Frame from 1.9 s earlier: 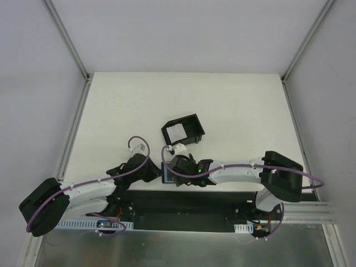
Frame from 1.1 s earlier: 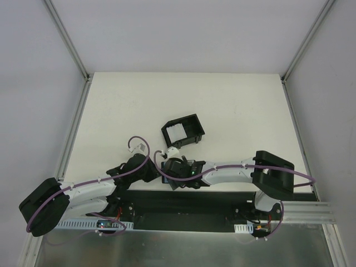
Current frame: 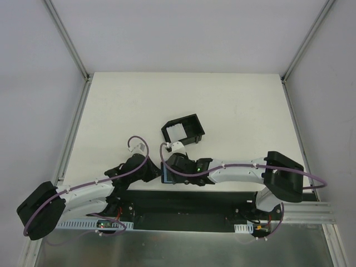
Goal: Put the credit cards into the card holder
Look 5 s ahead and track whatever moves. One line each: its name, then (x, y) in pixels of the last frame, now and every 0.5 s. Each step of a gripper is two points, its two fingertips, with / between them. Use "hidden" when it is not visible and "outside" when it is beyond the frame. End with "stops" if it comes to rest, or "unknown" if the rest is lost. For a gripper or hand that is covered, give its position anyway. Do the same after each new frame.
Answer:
dark credit card: (172, 172) (173, 171) (174, 171) (177, 171) (180, 171) (186, 172) hidden hidden hidden hidden hidden
robot's right gripper: (173, 175)/(181, 171) (170, 170)/(176, 168) (168, 171)/(177, 169) (173, 171)/(177, 170) (177, 169)/(180, 168) (180, 168)/(183, 167) (190, 170)/(194, 169) (184, 172)/(188, 171) (181, 173)/(186, 172) (181, 169)/(187, 167) (178, 144)/(192, 142)

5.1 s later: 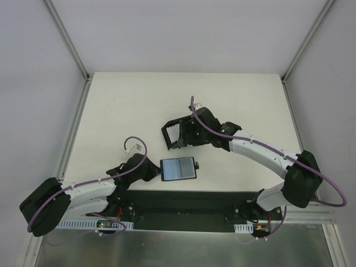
robot's right gripper: (179, 142)/(193, 140) (185, 127)/(200, 125) (180, 125)/(191, 124) (178, 128)/(189, 128) (177, 130)/(185, 130) (179, 128)/(183, 128) (182, 127)/(183, 127) (186, 126)/(186, 126) (185, 130)/(185, 130) (185, 131)/(186, 131) (184, 133)/(186, 133)

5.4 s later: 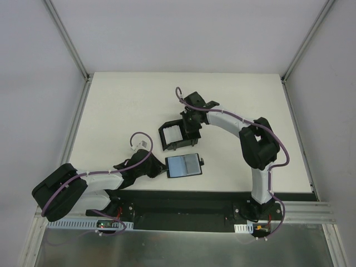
dark credit card: (185, 126) (190, 120) hidden hidden (185, 168) (184, 168) (183, 168) (182, 167) (182, 167) stops
robot's right gripper: (186, 134)/(186, 134) (190, 119)/(190, 119) (189, 129)/(189, 129) (186, 162)/(186, 162) (186, 166)/(186, 166) (187, 168)/(187, 168) (184, 166)/(184, 166) (185, 165)/(185, 165) (185, 165)/(185, 165) (183, 167)/(183, 167) (180, 167)/(182, 168)

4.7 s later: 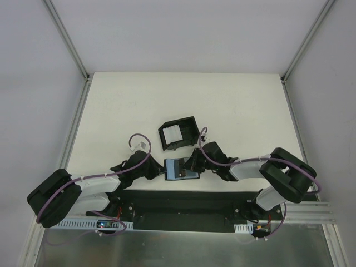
dark credit card: (180, 168) (179, 169) (176, 169) (174, 170) (174, 171) (173, 172) hidden hidden hidden hidden (173, 171)
robot's right gripper: (181, 167)/(182, 167) (182, 166)/(186, 167) (178, 167)/(181, 168) (177, 169)/(180, 169) (175, 171)/(182, 170) (172, 182)/(180, 177) (173, 182)/(182, 176) (173, 183)/(183, 176) (173, 181)/(184, 174) (176, 177)/(188, 171) (183, 173)/(196, 169)

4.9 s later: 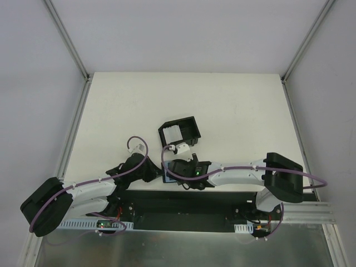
robot's right gripper: (181, 175)/(193, 170) (180, 175)/(193, 170) (175, 181)/(186, 174) (174, 180)/(187, 172) (181, 175)/(195, 168) (174, 181)/(188, 172) (173, 182)/(186, 172) (175, 179)/(189, 170) (180, 173)/(195, 166) (177, 177)/(191, 170) (171, 169)/(182, 165)

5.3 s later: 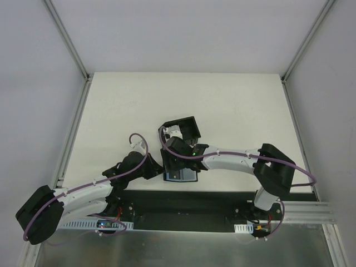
robot's right gripper: (165, 167)/(176, 164) (169, 168)/(177, 165) (169, 169)/(177, 166) (167, 170)/(177, 166) (171, 170)/(179, 167) (175, 169)/(182, 166) (180, 167)/(186, 164) (196, 173)/(202, 171) (189, 170)/(194, 168) (181, 172)/(182, 172) (183, 169)/(184, 169)

